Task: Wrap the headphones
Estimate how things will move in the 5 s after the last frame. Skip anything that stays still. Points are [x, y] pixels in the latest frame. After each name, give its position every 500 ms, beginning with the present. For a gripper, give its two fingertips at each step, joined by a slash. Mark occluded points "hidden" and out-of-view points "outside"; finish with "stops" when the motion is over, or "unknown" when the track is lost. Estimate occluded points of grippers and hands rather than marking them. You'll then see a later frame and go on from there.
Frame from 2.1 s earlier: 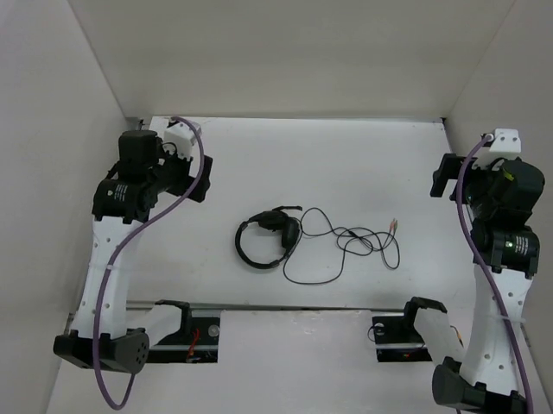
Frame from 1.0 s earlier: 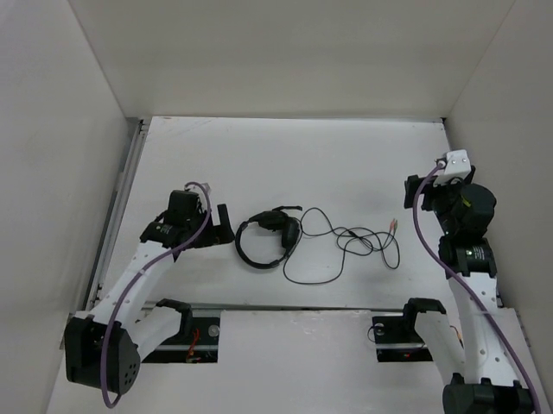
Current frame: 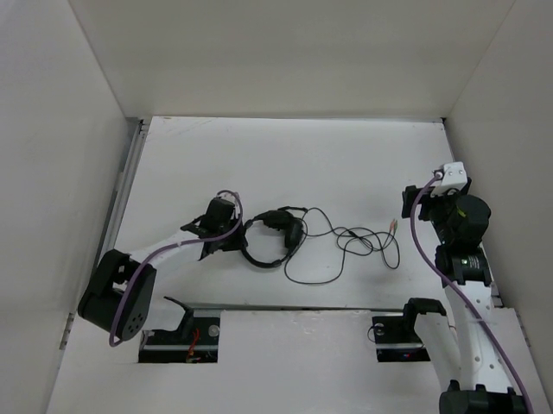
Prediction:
black headphones: [275, 235] [279, 226] [269, 160] [265, 125] [259, 105] [249, 72] [242, 66] [248, 77] [253, 90] stops
thin black headphone cable with plugs: [346, 244] [347, 244] [341, 229] [340, 223] [338, 218] [335, 211] stops
robot's left gripper: [241, 244]/[245, 244] [245, 240]/[247, 241] [224, 146]/[227, 147] [223, 118]/[226, 118] [224, 98]/[227, 99] [203, 63]/[206, 64] [193, 57]/[196, 58] [208, 78]/[211, 78] [213, 87]/[215, 88] stops
robot's right gripper: [404, 191]/[439, 185] [404, 192]/[438, 186] [334, 206]/[356, 181] [302, 177]/[324, 152] [274, 157]/[295, 133] [276, 171]/[292, 152] [279, 183]/[290, 165] [275, 186]/[287, 163] [269, 185]/[284, 158] [288, 173]/[307, 149] [288, 187]/[305, 164]

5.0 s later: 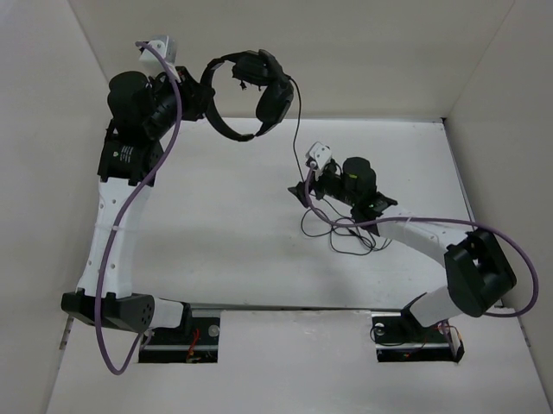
black headphones: [251, 91] [248, 88] [250, 103] [262, 147] [282, 181] [300, 186] [307, 188] [309, 189] [311, 188] [305, 165] [296, 130]
robot's left gripper: [209, 88]/[212, 88] [205, 85]/[207, 85] [200, 83]/[202, 83] [220, 136]/[222, 137] [250, 160]/[252, 162] [267, 151]/[269, 153] [278, 152]/[280, 154] [285, 160]/[287, 162] [285, 154]/[287, 156] [276, 141]/[277, 143] [257, 97]/[260, 98]
robot's right gripper: [288, 187]/[305, 164] [296, 187]/[296, 186] [290, 199]/[291, 199] [309, 154]/[309, 154] [316, 106]/[316, 106] [322, 104]/[322, 103] [313, 102]/[313, 102] [304, 110]/[304, 110] [303, 115]/[303, 115] [309, 118]/[310, 117] [297, 142]/[299, 140]

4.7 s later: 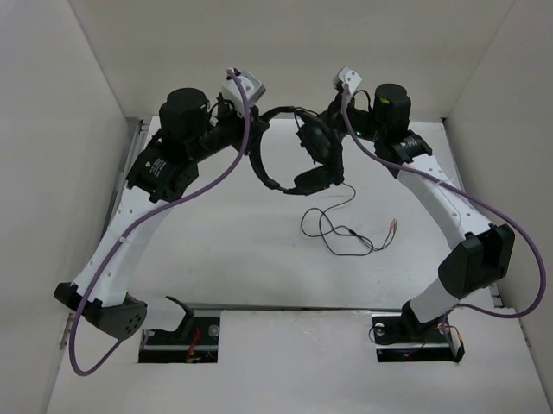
black headphones: [302, 152] [292, 113] [283, 90] [281, 88] [280, 86] [279, 84] [270, 75] [255, 65] [241, 65] [238, 76] [234, 74]
thin black headphone cable with plugs: [340, 214] [329, 204] [323, 198] [323, 197] [322, 197] [322, 197] [316, 195] [309, 192] [304, 189] stops
robot's left gripper: [266, 120]/[269, 123] [251, 88]/[254, 90] [237, 73]/[240, 73] [237, 72]/[240, 73] [237, 72]/[240, 73] [238, 72]/[240, 73] [226, 63]/[229, 64] [201, 53]/[204, 53] [189, 64]/[192, 64] [184, 76]/[187, 76] [180, 73]/[183, 73]
robot's right gripper: [306, 124]/[308, 122] [290, 150]/[291, 148] [277, 170]/[276, 168] [292, 145]/[296, 139] [278, 165]/[283, 157] [260, 169]/[265, 161] [254, 191]/[254, 191] [250, 197]/[250, 197] [269, 181]/[269, 181] [272, 164]/[272, 164] [279, 170]/[279, 170]

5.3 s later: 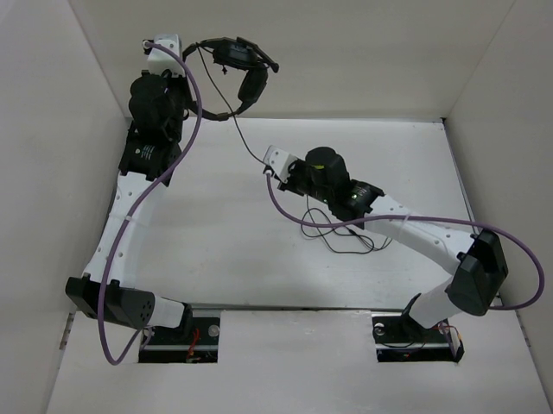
black headphones: [232, 73] [242, 104] [261, 143] [284, 162] [296, 176] [303, 173] [305, 144] [289, 95] [259, 56] [244, 50] [236, 70]
thin black headphone cable with plugs: [302, 187] [311, 191] [321, 200] [329, 205] [333, 202] [334, 200] [330, 189] [313, 170] [293, 158] [282, 152] [287, 162]
robot's left gripper: [177, 73]/[181, 73] [188, 93]/[191, 93] [220, 130]/[222, 131] [247, 140]/[250, 142] [265, 150]/[267, 152] [270, 146]/[272, 148] [272, 113]/[274, 115] [238, 68]/[241, 70] [196, 44]/[200, 45] [178, 41]/[182, 41] [176, 59]/[179, 60]
robot's right gripper: [282, 170]/[282, 170] [284, 144]/[284, 144] [296, 111]/[296, 111] [305, 96]/[306, 95] [307, 99]/[308, 98] [311, 102]/[312, 101] [295, 133]/[296, 132] [272, 179]/[273, 177] [257, 204]/[257, 203] [254, 215]/[254, 215] [257, 188]/[257, 188]

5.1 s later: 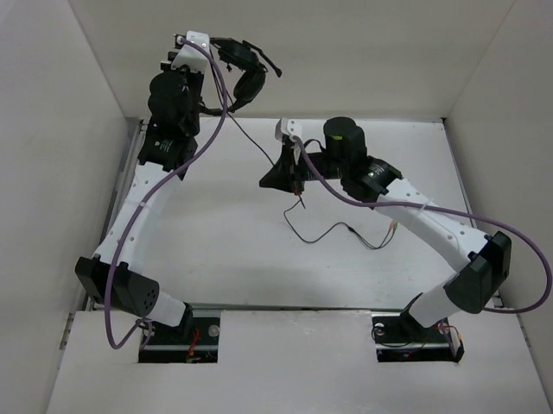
black headphones: [235, 73] [245, 106] [260, 135] [276, 156] [290, 162] [296, 167] [302, 152] [298, 119] [281, 82] [246, 48] [232, 42]
thin black headphone cable with plugs: [288, 164] [295, 173] [304, 181] [310, 187] [313, 185] [314, 185] [317, 179] [308, 161] [291, 144] [259, 134] [248, 125]
robot's left gripper: [176, 63]/[180, 63] [192, 94]/[195, 95] [219, 117]/[221, 118] [239, 135]/[241, 136] [252, 138]/[255, 140] [262, 139]/[264, 141] [265, 125]/[267, 127] [266, 94]/[269, 96] [226, 54]/[229, 55] [181, 33]/[185, 34] [165, 30]/[169, 31]
robot's right gripper: [259, 183]/[259, 183] [273, 149]/[273, 149] [284, 114]/[284, 114] [295, 90]/[295, 90] [297, 87]/[297, 87] [299, 91]/[300, 90] [300, 102]/[301, 101] [276, 147]/[277, 146] [257, 201]/[258, 198] [247, 224]/[247, 224] [252, 209]/[252, 209]

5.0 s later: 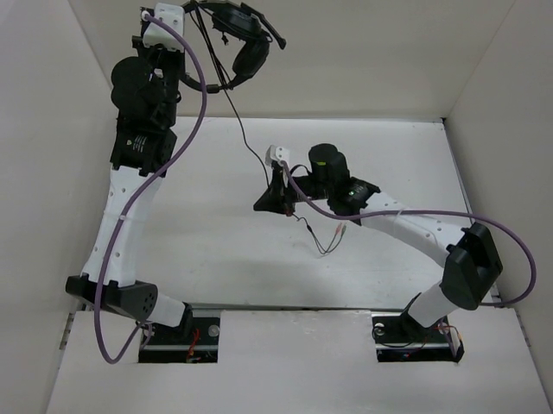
black headphones: [232, 42] [223, 78] [246, 115] [270, 148] [291, 163] [303, 149] [304, 120] [289, 85] [268, 59] [257, 64] [252, 75]
thin black headphone cable with plugs: [247, 125] [245, 134] [265, 140] [283, 146] [293, 151] [298, 142] [295, 126] [279, 102] [259, 85] [248, 92] [241, 101]
robot's left gripper: [165, 31]/[168, 31] [168, 69]/[171, 70] [209, 119]/[211, 120] [231, 125]/[233, 127] [259, 131]/[261, 134] [274, 122]/[276, 125] [267, 82]/[270, 84] [241, 56]/[244, 58] [209, 32]/[213, 34] [197, 47]/[201, 48] [203, 66]/[206, 68]
robot's right gripper: [253, 207]/[253, 207] [258, 155]/[258, 155] [288, 113]/[288, 113] [309, 78]/[309, 78] [308, 79]/[309, 78] [307, 86]/[308, 85] [285, 143]/[287, 140] [263, 167]/[265, 164] [262, 188]/[262, 188] [248, 180]/[248, 180] [257, 169]/[257, 169]

